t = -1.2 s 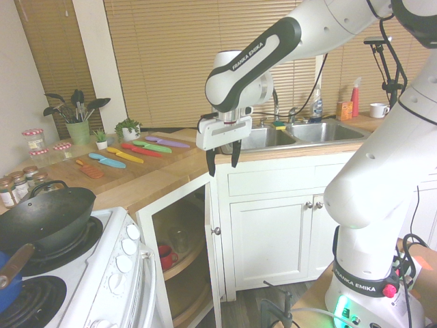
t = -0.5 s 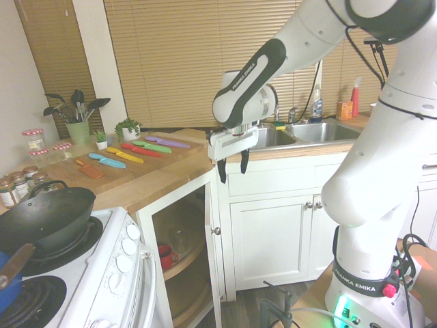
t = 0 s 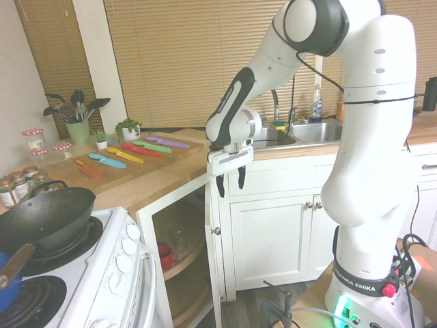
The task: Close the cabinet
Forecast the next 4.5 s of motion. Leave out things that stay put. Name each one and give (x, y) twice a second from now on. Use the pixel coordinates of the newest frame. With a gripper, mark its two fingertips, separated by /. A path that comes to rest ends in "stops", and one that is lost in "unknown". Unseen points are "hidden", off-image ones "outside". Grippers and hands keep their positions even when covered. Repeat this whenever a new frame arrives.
white cabinet door with metal knob: (214, 260) (214, 260) (214, 260) (214, 260) (214, 260) (214, 260) (214, 260) (210, 261) (198, 259) (190, 256)
robot gripper: (223, 197)/(241, 189) (220, 213)/(238, 204) (223, 217)/(240, 208) (220, 216)/(234, 206) (223, 213)/(231, 206) (222, 213)/(228, 209) (220, 214)/(223, 212) (210, 219)/(213, 216) (191, 215)/(194, 213) (179, 211)/(182, 209)

